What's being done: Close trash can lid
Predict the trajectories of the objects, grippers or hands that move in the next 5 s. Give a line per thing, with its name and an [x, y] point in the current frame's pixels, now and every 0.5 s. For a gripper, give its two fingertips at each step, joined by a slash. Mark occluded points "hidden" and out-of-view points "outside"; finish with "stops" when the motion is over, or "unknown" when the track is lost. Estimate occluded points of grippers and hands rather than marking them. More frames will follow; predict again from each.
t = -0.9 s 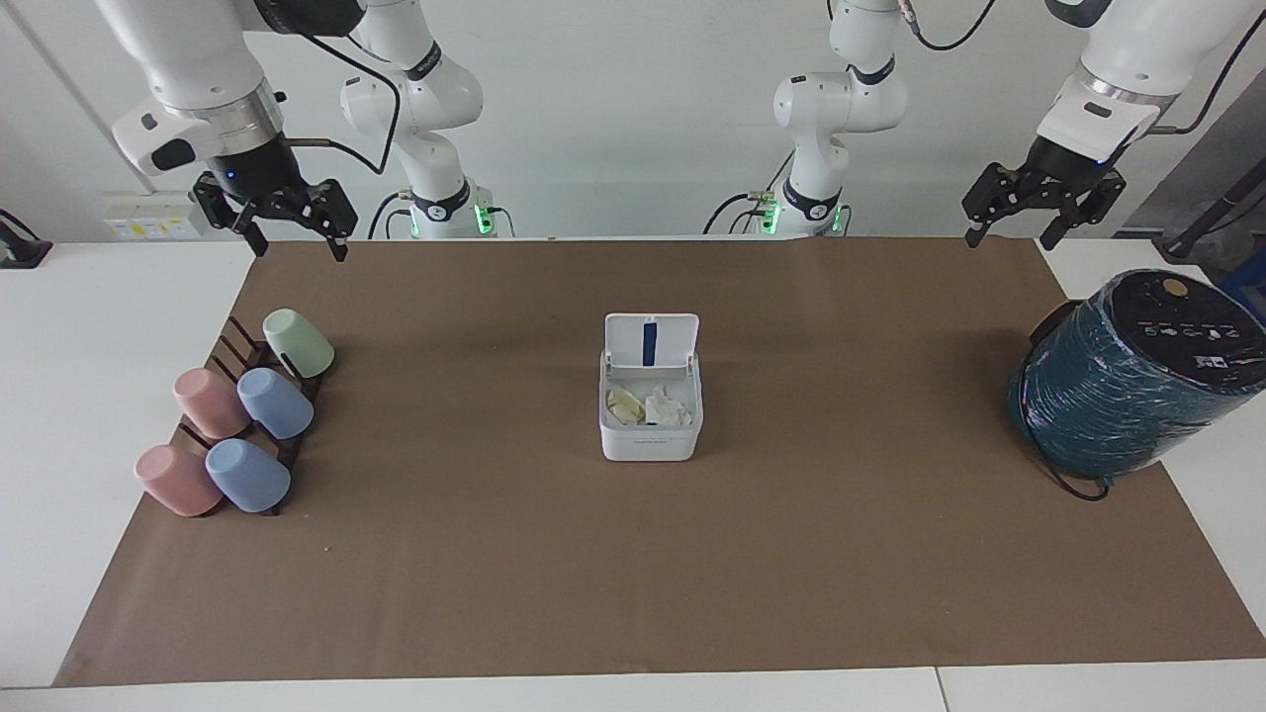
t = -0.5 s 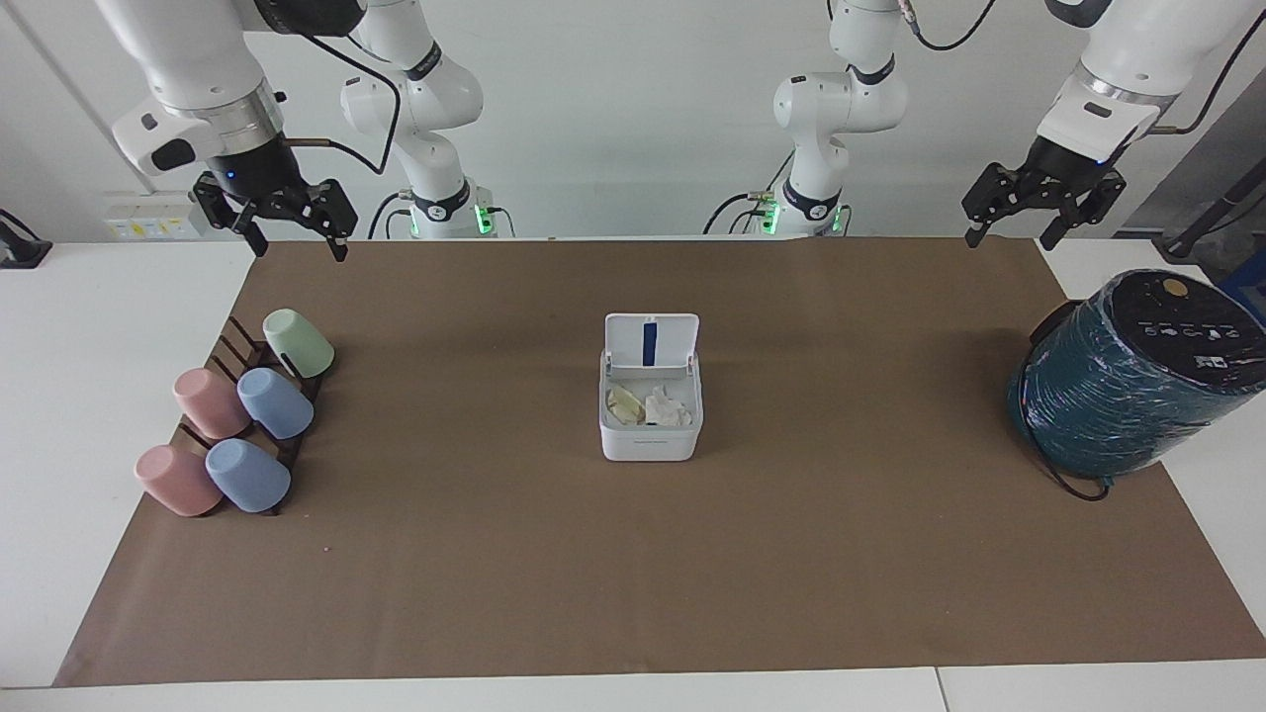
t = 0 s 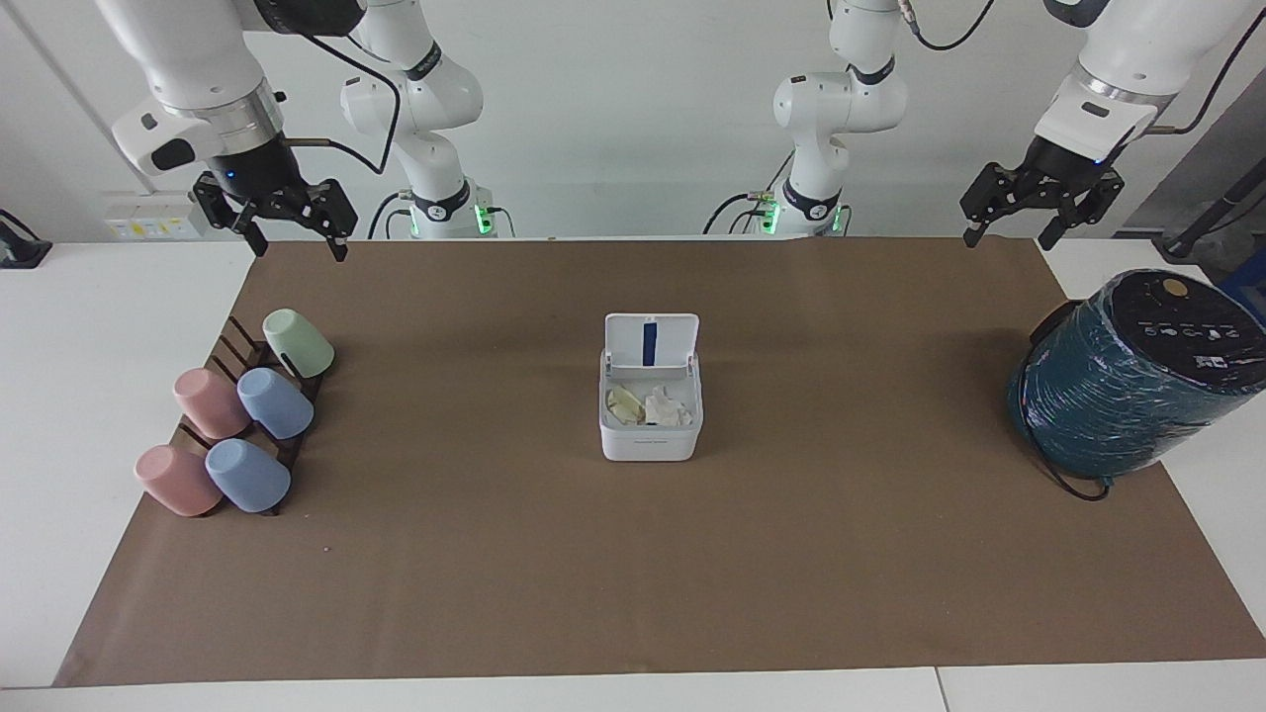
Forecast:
white trash can lid: [651, 340] [651, 340] [651, 340] [651, 340] [651, 340] [651, 340] [651, 341] [651, 351] [651, 358] [651, 376] [651, 385]
robot's left gripper: [958, 241]/[1029, 244] [888, 235]/[961, 244] [766, 232]/[830, 247] [710, 235]/[721, 238] [671, 253]/[672, 253] [642, 288]/[643, 288] [643, 310]/[643, 310] [654, 344]/[655, 345] [657, 369]/[657, 369] [646, 406]/[646, 407] [648, 413]/[648, 414]

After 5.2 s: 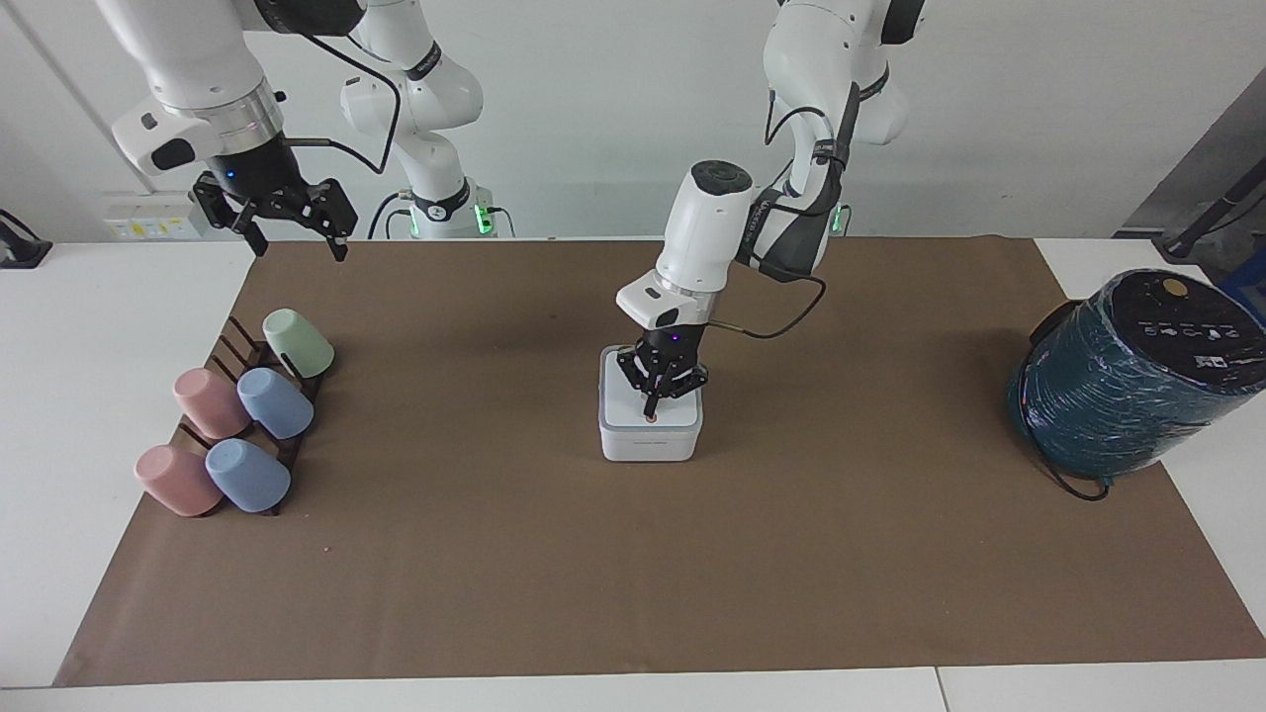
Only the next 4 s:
robot's left gripper: [648, 414]/[648, 414] [640, 411]/[652, 414] [642, 361]/[692, 371] [703, 314]/[766, 321] [803, 276]/[869, 284] [891, 253]/[959, 259] [976, 237]/[1044, 240] [985, 239]/[1056, 242] [981, 226]/[1053, 232]

